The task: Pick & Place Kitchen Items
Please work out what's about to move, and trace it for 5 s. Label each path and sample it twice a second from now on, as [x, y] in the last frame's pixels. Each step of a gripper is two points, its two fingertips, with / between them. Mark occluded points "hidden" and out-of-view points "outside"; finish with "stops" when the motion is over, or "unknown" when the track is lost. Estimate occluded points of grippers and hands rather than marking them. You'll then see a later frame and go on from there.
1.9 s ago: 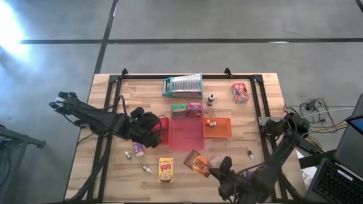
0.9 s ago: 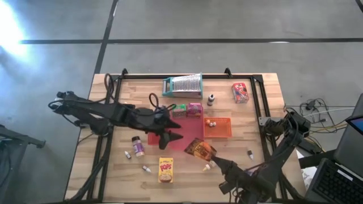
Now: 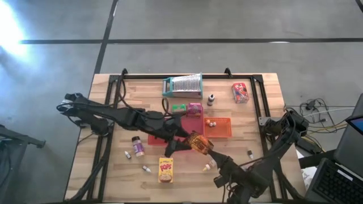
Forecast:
orange-brown snack packet: [199, 143] [199, 143] [199, 142] [200, 138] [191, 131] [178, 128] [168, 127] [159, 126] [160, 128] [160, 130] [161, 131]
robot's left gripper: [192, 137]/[192, 148] [194, 137]/[194, 143] [195, 138]/[195, 138] [195, 135]/[195, 135] [185, 125]/[185, 125] [173, 123]/[173, 123] [160, 117]/[160, 117] [156, 121]/[156, 121] [158, 126]/[158, 126] stops
robot's right gripper: [209, 150]/[209, 150] [209, 150]/[209, 150] [208, 151]/[208, 151] [207, 151]/[208, 149] [213, 153]/[216, 144] [227, 140]/[231, 133] [222, 146]/[222, 138] [222, 108]/[227, 101] [219, 108]/[222, 103] [218, 109]/[220, 106] [219, 108]/[220, 107]

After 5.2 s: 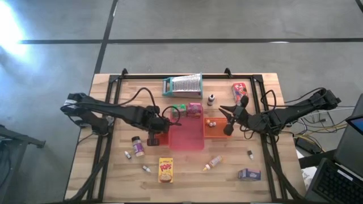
robot's left gripper: [158, 128]/[158, 128] [161, 129]/[161, 129] [162, 128]/[162, 130] [162, 124]/[162, 130] [158, 120]/[159, 125] [153, 109]/[155, 115] [137, 92]/[140, 95] [124, 86]/[128, 88] [121, 91]/[126, 94] [123, 90]/[127, 92] [122, 100]/[126, 102]
robot's right gripper: [219, 108]/[220, 107] [219, 109]/[220, 107] [217, 111]/[219, 107] [217, 112]/[220, 108] [217, 112]/[219, 108] [216, 118]/[217, 116] [217, 118]/[217, 117] [216, 117]/[217, 116] [216, 118]/[217, 117] [216, 120]/[216, 118] [217, 121]/[217, 118]

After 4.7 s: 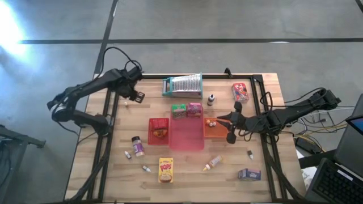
robot's left gripper: [128, 96]/[132, 97] [121, 102]/[125, 104] [120, 102]/[124, 104] [120, 106]/[128, 108] [120, 109]/[127, 110] [122, 110]/[129, 111] [123, 109]/[130, 109] [123, 105]/[130, 105] [124, 105]/[130, 105] [126, 106]/[129, 106] [131, 108]/[133, 108]

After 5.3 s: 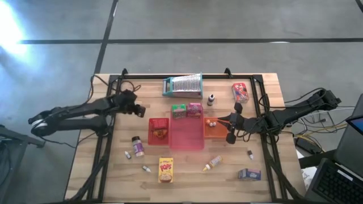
small white dropper bottle: hidden [145, 99] [161, 122] [172, 137] [171, 144] stops
robot's left gripper: [139, 108]/[142, 108] [148, 102]/[150, 103] [165, 128]/[165, 130] [174, 139]/[173, 142] [172, 148]/[171, 150] [171, 150]/[171, 152] [171, 150]/[170, 152] [171, 150]/[170, 152] [172, 150]/[171, 152] [173, 150]/[172, 152] [175, 149]/[173, 151]
robot's right gripper: [217, 121]/[217, 119] [215, 123]/[215, 120] [214, 137]/[213, 132] [204, 147]/[203, 144] [193, 152]/[191, 147] [183, 149]/[179, 141] [180, 147]/[175, 138] [178, 150]/[174, 142] stops

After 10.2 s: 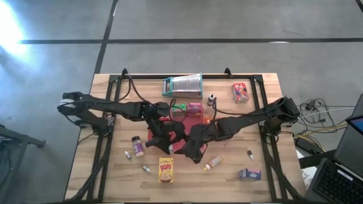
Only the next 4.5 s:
robot's right gripper: [174, 154]/[169, 146] [176, 155]/[171, 148] [175, 154]/[173, 150] [176, 157]/[173, 152] [176, 158]/[172, 152] [175, 155]/[174, 154] [176, 157]/[173, 152] stops

